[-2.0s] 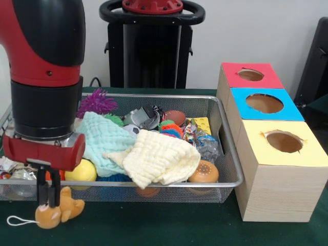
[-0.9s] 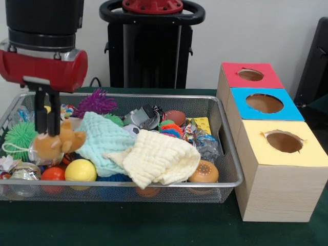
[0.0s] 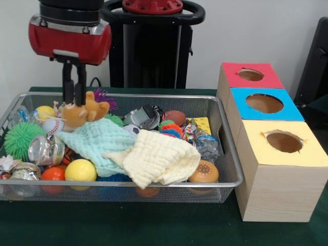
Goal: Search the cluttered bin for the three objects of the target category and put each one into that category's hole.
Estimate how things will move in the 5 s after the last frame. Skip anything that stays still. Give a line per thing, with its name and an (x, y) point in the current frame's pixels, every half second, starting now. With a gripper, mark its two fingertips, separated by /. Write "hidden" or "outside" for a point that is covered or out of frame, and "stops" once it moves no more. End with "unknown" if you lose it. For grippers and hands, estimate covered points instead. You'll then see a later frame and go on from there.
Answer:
small orange plush monkey: (84, 111) (107, 103) (130, 96) (144, 87) (155, 79) (176, 69) (198, 67) (202, 70) (207, 72) (212, 71) (219, 66)
gripper: (70, 102)/(70, 102) (97, 94)/(97, 94) (119, 87)/(119, 87) (133, 78)/(133, 78) (143, 68)/(143, 68) (165, 57)/(165, 57) (188, 56)/(188, 56) (192, 58)/(192, 58) (197, 64)/(197, 64) (203, 64)/(203, 64) (212, 56)/(212, 56)

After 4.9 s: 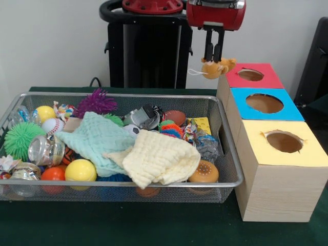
small orange plush monkey: (218, 68) (223, 61) (229, 51) (241, 47) (244, 48) (240, 50) (232, 54) (231, 57) (232, 58) (232, 58) (234, 57)
gripper: (211, 57)/(211, 57) (216, 49)/(216, 49) (224, 39)/(224, 39) (236, 37)/(236, 37) (235, 38)/(235, 38) (228, 42)/(228, 42) (222, 46)/(222, 46) (223, 48)/(223, 48) (224, 50)/(224, 50) (225, 49)/(225, 49) (227, 48)/(227, 48)

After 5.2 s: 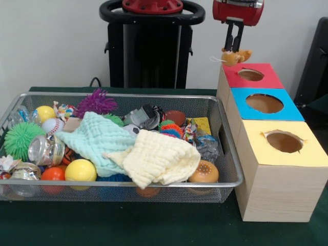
small orange plush monkey: (235, 57) (241, 59) (245, 61) (244, 65) (242, 67) (243, 67) (247, 66) (249, 65) (246, 65) stops
gripper: (228, 48)/(228, 48) (234, 50)/(234, 50) (238, 52)/(238, 52) (236, 56)/(236, 56) (235, 58)/(235, 58) (237, 57)/(237, 57) (246, 56)/(246, 56) (251, 55)/(251, 55) (259, 56)/(242, 53) (258, 56)/(241, 53) (257, 51)/(241, 48)

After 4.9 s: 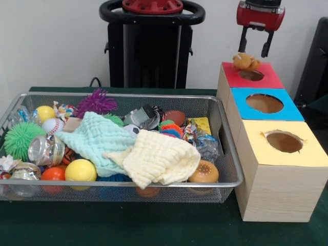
small orange plush monkey: (245, 62) (244, 67) (248, 70) stops
gripper: (257, 53)/(241, 50) (261, 38)/(245, 35) (265, 29)/(248, 26) (268, 22)/(250, 19) (252, 22)/(235, 19) (232, 23)/(215, 18) (217, 21)/(217, 21) (215, 23)/(215, 23) (209, 38)/(209, 38) (209, 51)/(209, 51) (215, 56)/(215, 56)

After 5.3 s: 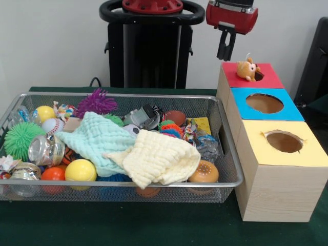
gripper: (216, 56)/(216, 56) (229, 58)/(229, 58) (233, 66)/(233, 66) (234, 75)/(234, 75) (236, 77)/(236, 77) (241, 75)/(241, 75) (247, 72)/(247, 72) (236, 74)/(236, 74) (230, 71)/(230, 71) (235, 56)/(235, 56) (235, 57)/(235, 57)

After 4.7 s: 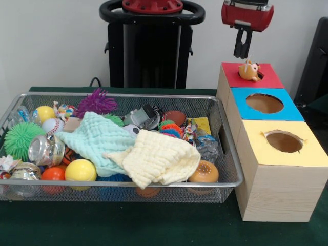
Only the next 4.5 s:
small orange plush monkey: (249, 71) (249, 71) (249, 71) (254, 74) (255, 74) (253, 74) stops
gripper: (236, 55)/(236, 55) (229, 64)/(229, 64) (232, 66)/(232, 66) (240, 64)/(240, 64) (243, 63)/(243, 63) (240, 65)/(240, 65) (235, 69)/(235, 69) (235, 68)/(235, 68) (237, 48)/(237, 48) (241, 36)/(241, 36)

